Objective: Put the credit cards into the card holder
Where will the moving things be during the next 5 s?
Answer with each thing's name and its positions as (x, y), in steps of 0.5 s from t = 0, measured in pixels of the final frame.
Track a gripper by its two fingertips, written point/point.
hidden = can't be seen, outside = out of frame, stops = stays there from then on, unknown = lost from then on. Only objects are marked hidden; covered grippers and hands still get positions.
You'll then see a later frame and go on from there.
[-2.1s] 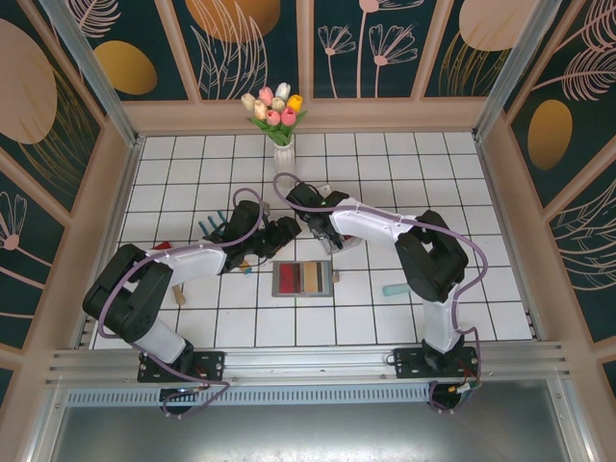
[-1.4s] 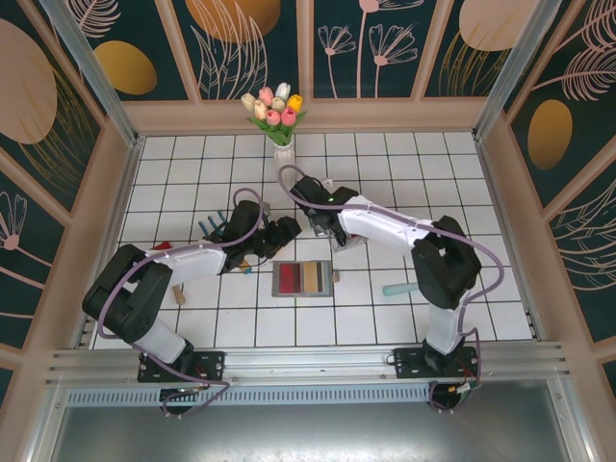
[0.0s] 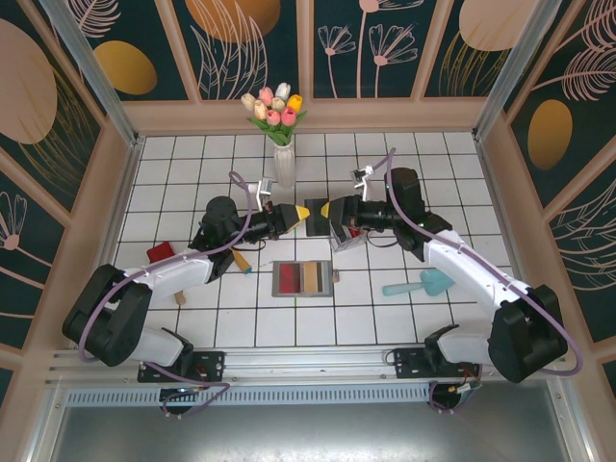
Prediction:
black credit card: (317, 218) (318, 230) (327, 270) (332, 270) (332, 269) (330, 269) (329, 269) (324, 267) (318, 264) (312, 262) (310, 269)
robot's left gripper: (307, 212)/(307, 212) (303, 221)/(307, 215) (260, 266)/(277, 257) (262, 280)/(277, 274) (267, 277)/(279, 273) (270, 277)/(280, 273) (271, 277)/(281, 273) (273, 278)/(281, 275) (276, 277)/(283, 274) (269, 277)/(281, 270) (274, 277)/(284, 272)
robot's right gripper: (322, 211)/(325, 212) (326, 221)/(327, 221) (331, 267)/(331, 267) (337, 270)/(338, 270) (339, 264)/(340, 264) (337, 265)/(337, 265) (334, 263)/(335, 263) (332, 267)/(333, 267) (316, 261)/(317, 261) (314, 259)/(315, 260) (315, 266)/(315, 266)

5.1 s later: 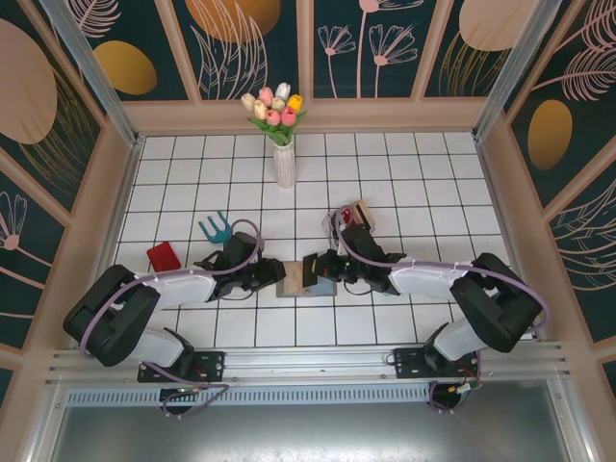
black credit card: (310, 270) (312, 274) (307, 276) (300, 277) stops
robot's left gripper: (275, 277)/(284, 273) (277, 277)/(283, 274) (280, 276)/(284, 274) (279, 276)/(284, 274) (279, 276)/(284, 273) (278, 275)/(284, 273) (274, 251)/(290, 244) (304, 231)/(319, 223) (307, 233)/(321, 223) stops
robot's right gripper: (315, 267)/(315, 267) (317, 271)/(317, 271) (312, 273)/(312, 273) (304, 275)/(304, 275) (304, 274)/(311, 277) (303, 273)/(305, 274) (342, 207)/(354, 209) (344, 220)/(354, 219) (335, 225)/(346, 221) (340, 225)/(351, 221) (342, 223)/(348, 221)

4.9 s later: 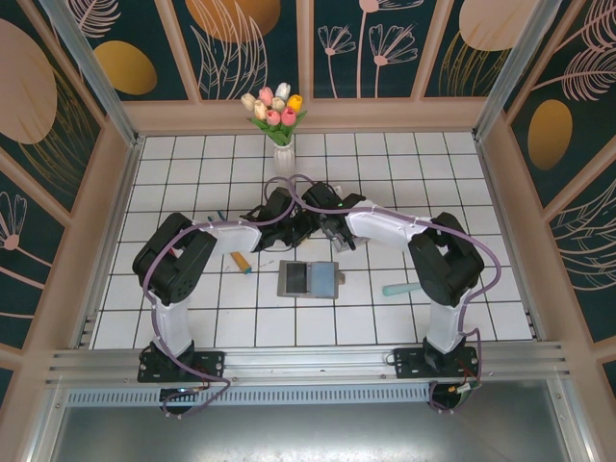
robot's left gripper: (309, 234)/(322, 224) (309, 234)/(322, 224) (309, 234)/(322, 224) (313, 229)/(325, 219) (323, 225)/(335, 214) (326, 224)/(335, 216) (326, 223)/(335, 216) (326, 223)/(335, 216) (325, 223)/(334, 216) (305, 213)/(319, 202) (315, 206)/(321, 197)
robot's right gripper: (342, 223)/(348, 221) (345, 222)/(349, 221) (348, 219)/(350, 219) (345, 215)/(355, 212) (347, 221)/(357, 218) (345, 224)/(357, 220) (346, 227)/(357, 223) (349, 223)/(356, 220) (350, 221)/(352, 221) (349, 210)/(350, 210) (341, 202)/(341, 202)

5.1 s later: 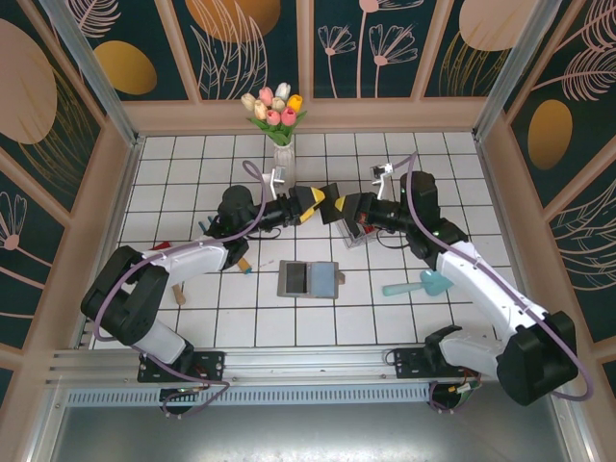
black credit card: (330, 204) (326, 203) (326, 210) (322, 227) (311, 254) (302, 276) (307, 277) (311, 277) (312, 277) stops
robot's left gripper: (320, 204)/(323, 196) (324, 201)/(324, 200) (324, 208)/(324, 206) (316, 228)/(316, 227) (299, 273)/(299, 272) (300, 276)/(300, 275) (305, 276)/(305, 276) (309, 277)/(310, 276) stops
robot's right gripper: (338, 203)/(338, 203) (331, 203)/(334, 205) (334, 208)/(335, 208) (339, 223)/(344, 227) (336, 267)/(351, 272) (333, 269)/(350, 274) (339, 273)/(344, 274) stops

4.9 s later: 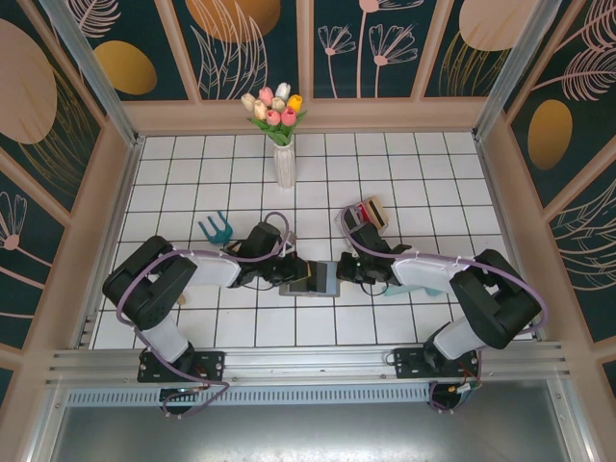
robot's left gripper: (308, 274)/(310, 274) (311, 274)/(315, 272) (309, 272)/(316, 270) (303, 269)/(314, 267) (310, 266)/(322, 265) (308, 268)/(320, 267) (315, 271)/(325, 271) (300, 258)/(318, 256) (271, 274)/(290, 270) (277, 276)/(296, 272) (283, 276)/(296, 272)

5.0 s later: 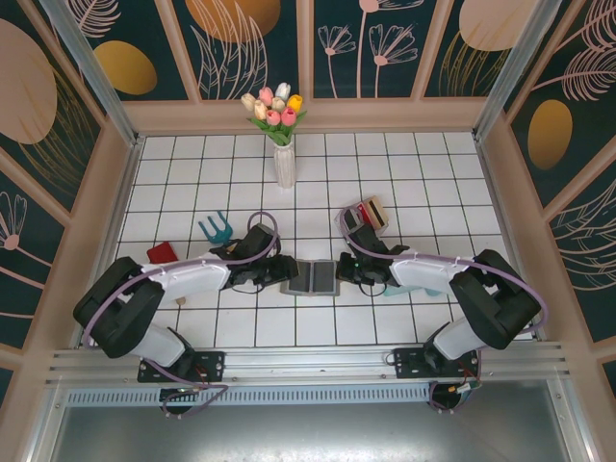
grey card holder wallet: (310, 277) (321, 275) (323, 274) (325, 273) stops
robot's left gripper: (283, 276)/(296, 272) (305, 266)/(314, 263) (324, 274)/(333, 270) (314, 273)/(325, 270) (315, 273)/(325, 270) (314, 274)/(325, 270) (314, 274)/(325, 271) (314, 274)/(325, 271) (315, 273)/(325, 270) (315, 273)/(325, 270) (320, 274)/(325, 273)
robot's right gripper: (340, 273)/(341, 273) (339, 272)/(340, 272) (341, 271)/(342, 272) (348, 265)/(355, 268) (349, 266)/(355, 268) (349, 270)/(354, 272) (350, 270)/(354, 271) (351, 273)/(354, 274) (352, 274)/(355, 275) (352, 275)/(353, 275) (345, 269)/(346, 269)

